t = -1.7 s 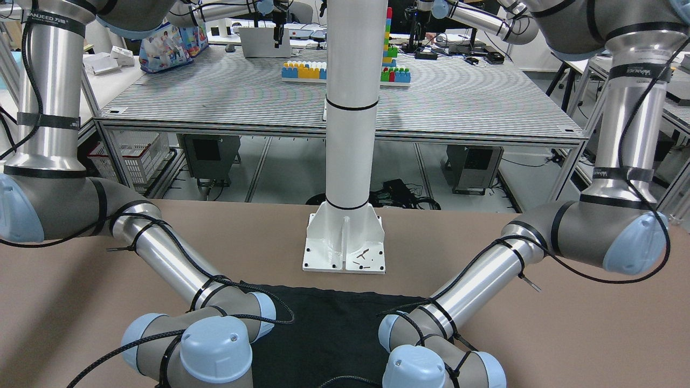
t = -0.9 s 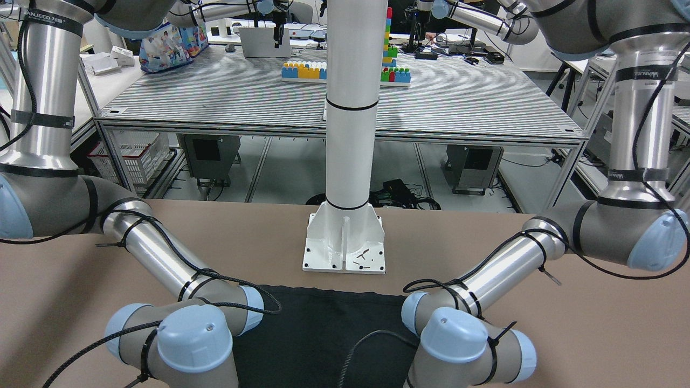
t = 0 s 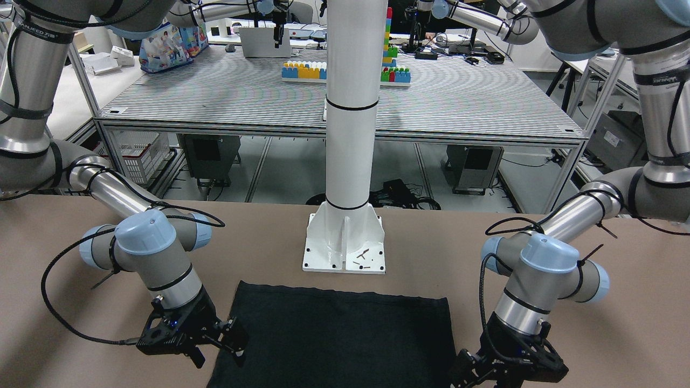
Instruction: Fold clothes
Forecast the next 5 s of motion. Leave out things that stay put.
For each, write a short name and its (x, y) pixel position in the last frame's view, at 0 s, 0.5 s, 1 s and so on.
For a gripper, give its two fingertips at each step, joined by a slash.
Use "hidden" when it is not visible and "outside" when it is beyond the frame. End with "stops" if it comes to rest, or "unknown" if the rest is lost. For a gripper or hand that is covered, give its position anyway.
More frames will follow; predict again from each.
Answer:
left gripper: (201, 366)/(241, 361) (215, 330)/(249, 325) (228, 297)/(256, 293) (229, 292)/(257, 288) (231, 288)/(257, 284) (237, 286)/(254, 284) (242, 285)/(250, 284) (246, 282)/(250, 281) stops
right gripper: outside outside (460, 343)/(494, 346) (460, 343)/(493, 346) (459, 343)/(493, 346) (459, 344)/(493, 347) (459, 345)/(494, 349) (453, 336)/(486, 341) (441, 320)/(473, 327) (434, 308)/(464, 315) (428, 299)/(457, 304)

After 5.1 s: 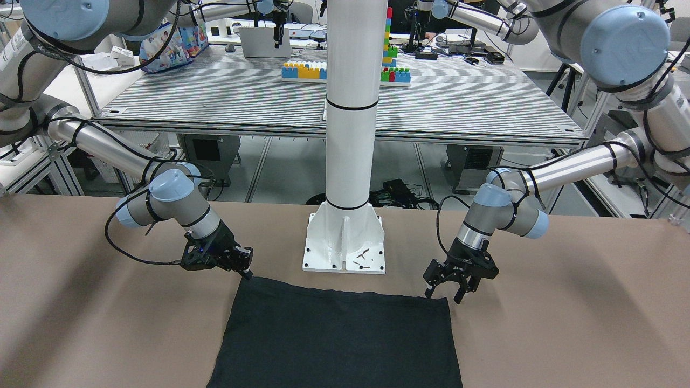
black T-shirt: (335, 346) (335, 345) (334, 344) (334, 338) (333, 324) (332, 309) (331, 315) (330, 338) (330, 352) stops
left gripper: (247, 278)/(251, 277) (247, 276)/(252, 275) (248, 274)/(252, 273) (246, 264)/(250, 263) (242, 242)/(245, 240) (237, 220)/(241, 217) (228, 241)/(232, 237) (216, 297)/(220, 293) (207, 338)/(212, 334) (202, 356)/(207, 353) (197, 374)/(203, 371)
right gripper: (427, 297)/(456, 302) (429, 294)/(449, 297) (431, 290)/(441, 293) (432, 278)/(436, 280) (430, 253)/(434, 256) (429, 228)/(432, 231) (432, 241)/(435, 244) (439, 285)/(443, 288) (446, 321)/(450, 324) (451, 344)/(456, 347) (457, 368)/(463, 370)

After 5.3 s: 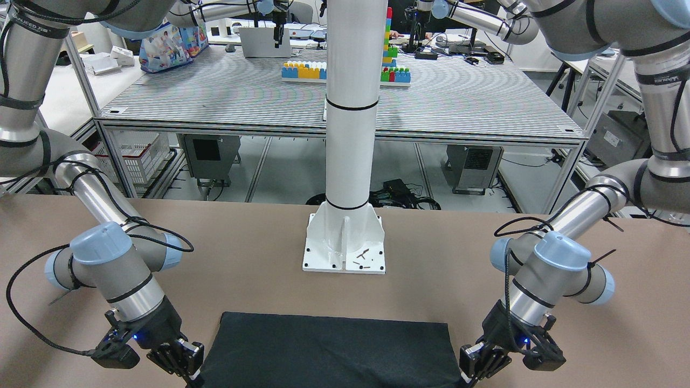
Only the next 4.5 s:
left gripper: (194, 386)/(199, 384) outside outside outside outside outside outside outside outside (208, 325)/(238, 328)

